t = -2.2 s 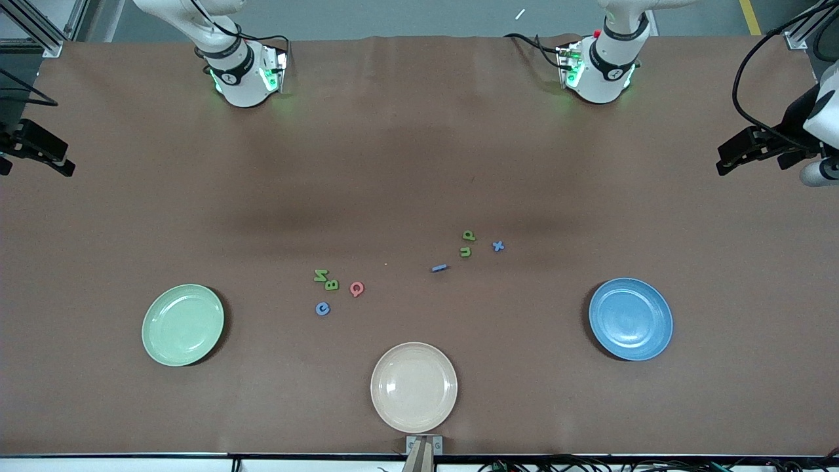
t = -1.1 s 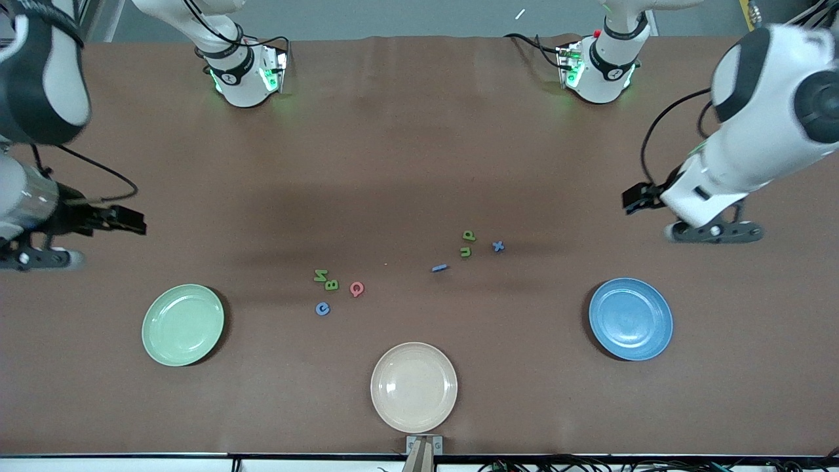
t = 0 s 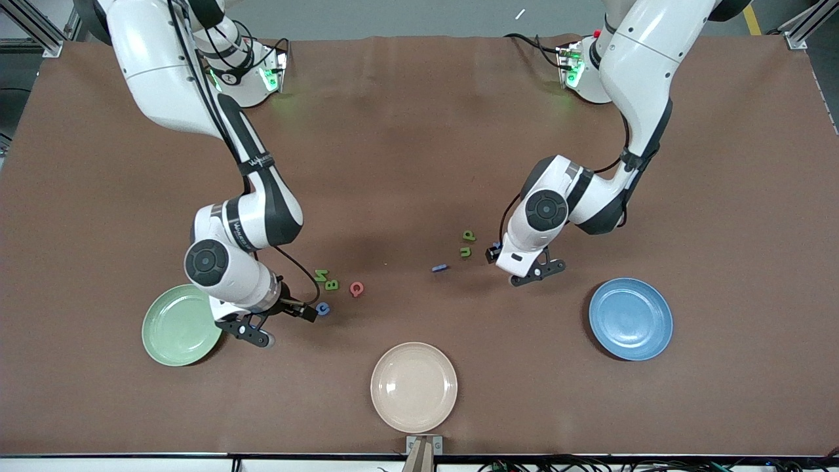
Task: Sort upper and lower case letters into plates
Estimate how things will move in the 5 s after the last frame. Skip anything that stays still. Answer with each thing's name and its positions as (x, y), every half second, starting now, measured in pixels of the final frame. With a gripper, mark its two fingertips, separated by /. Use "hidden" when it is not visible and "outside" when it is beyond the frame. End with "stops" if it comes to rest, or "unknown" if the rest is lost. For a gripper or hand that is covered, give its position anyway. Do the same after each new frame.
blue letter G: (323, 309) (323, 309) hidden hidden hidden hidden hidden hidden hidden hidden (202, 334)
blue letter x: (498, 245) hidden hidden hidden hidden hidden hidden (612, 305) stops
robot's left gripper: (497, 259)/(524, 249) (485, 254)/(506, 246) (495, 246)/(505, 242) (517, 269)/(526, 265) (602, 304)/(610, 299) (611, 306)/(624, 299) (540, 297)/(571, 283) (464, 251)/(495, 248) (452, 231)/(474, 235) stops
robot's right gripper: (278, 303)/(310, 316) (301, 304)/(330, 321) (311, 308)/(333, 322) (312, 306)/(332, 319) (316, 306)/(330, 315) (309, 311)/(321, 317) (212, 334)/(227, 335) (178, 333)/(199, 332) (216, 326)/(252, 332) (309, 295)/(337, 314) (340, 281)/(365, 301)

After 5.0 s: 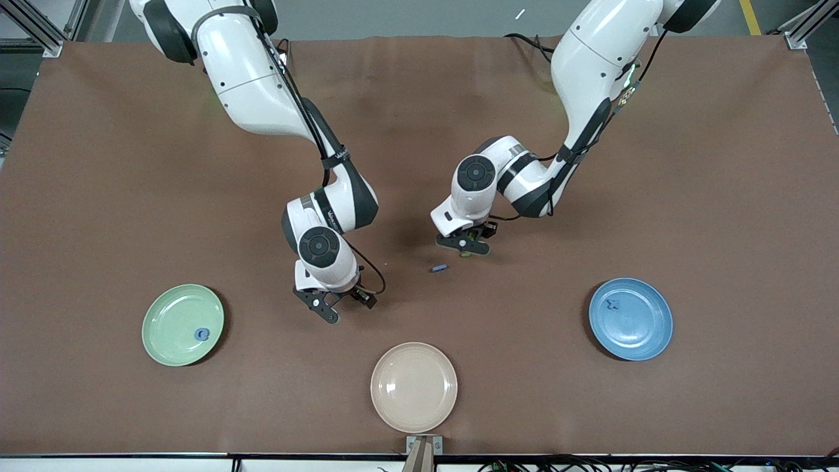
robot's left gripper: (457, 233)/(475, 236) (488, 258)/(501, 259) (564, 281)/(578, 280) (621, 290)/(635, 288) (642, 290)/(656, 288) (645, 288)/(659, 286) (641, 291)/(655, 289) (640, 305)/(653, 303) (630, 317)/(654, 313) (592, 313)/(627, 303) (512, 294)/(539, 273)
robot's right gripper: (340, 281)/(365, 301) (347, 281)/(366, 296) (353, 285)/(363, 293) (339, 292)/(349, 300) (236, 314)/(249, 318) (175, 318)/(189, 318) (169, 321)/(199, 321) (240, 308)/(275, 318) (298, 285)/(332, 292) (302, 276)/(335, 278) (309, 277)/(330, 278)

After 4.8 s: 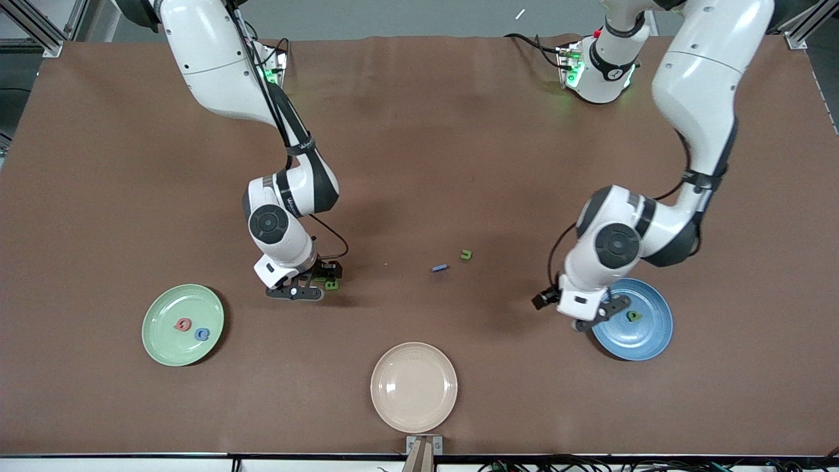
green letter N: hidden hidden hidden (321, 277) (319, 278) (240, 303) (174, 313) hidden hidden (182, 309) (182, 309)
green letter u: (467, 254) (467, 254) (467, 254) hidden hidden hidden hidden hidden hidden (632, 300) (632, 300)
robot's left gripper: (539, 303)/(569, 285) (479, 283)/(501, 257) (470, 273)/(484, 248) (463, 268)/(472, 250) (461, 267)/(465, 259) (515, 303)/(520, 295) (589, 305)/(596, 298) (634, 294)/(642, 289) (619, 299)/(644, 284) (518, 287)/(549, 270) (456, 279)/(486, 270)
robot's right gripper: (303, 277)/(332, 278) (313, 278)/(326, 278) (305, 274)/(331, 274) (309, 271)/(333, 272) (313, 273)/(325, 274) (238, 296)/(252, 296) (160, 310)/(177, 308) (179, 314)/(216, 313) (273, 292)/(304, 305) (307, 280)/(335, 296) (319, 283)/(336, 292)

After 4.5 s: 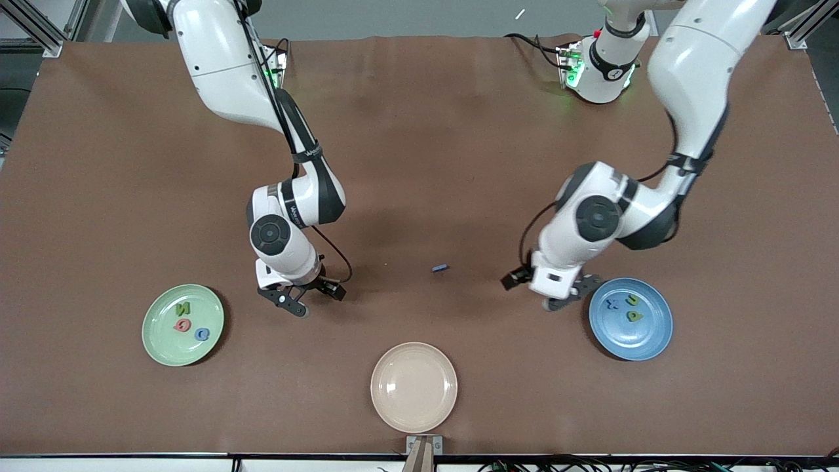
robot's left gripper: (513, 285)/(543, 269) (454, 280)/(484, 271) (433, 275)/(462, 268) (427, 271)/(454, 266) (432, 272)/(451, 268) (435, 273)/(449, 270) (457, 289)/(471, 285) (504, 296)/(519, 289) (564, 295)/(580, 288) (627, 303)/(641, 297) (629, 318)/(651, 308)
robot's right gripper: (308, 280)/(336, 296) (319, 283)/(336, 292) (327, 288)/(328, 288) (321, 277)/(333, 284) (325, 257)/(348, 269) (334, 238)/(357, 250) (335, 238)/(357, 250) (337, 242)/(352, 251) (339, 245)/(349, 251) (332, 255)/(340, 259) (231, 298)/(242, 300)

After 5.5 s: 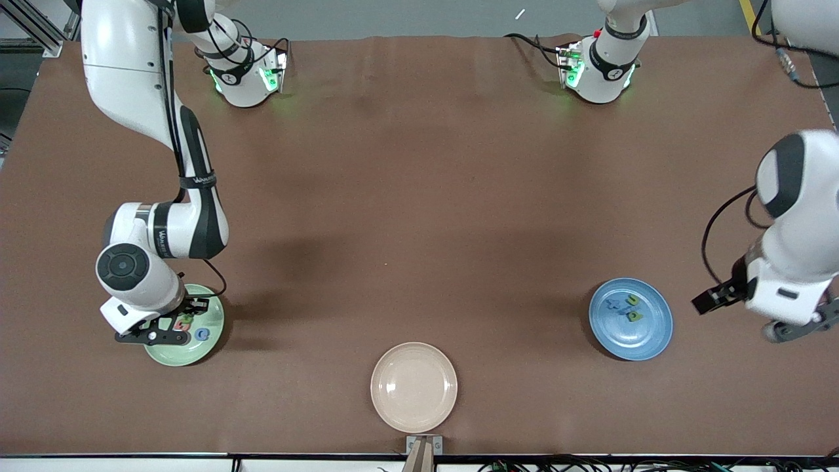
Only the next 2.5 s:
robot's left gripper: (703, 308)/(747, 290) (741, 243)/(796, 228) (734, 192)/(794, 184) (708, 166)/(764, 160) stops
robot's right gripper: (177, 313)/(191, 313) (164, 319)/(201, 321) (133, 307)/(178, 309) (81, 276)/(128, 279) (39, 228)/(94, 229) (42, 202)/(96, 203)

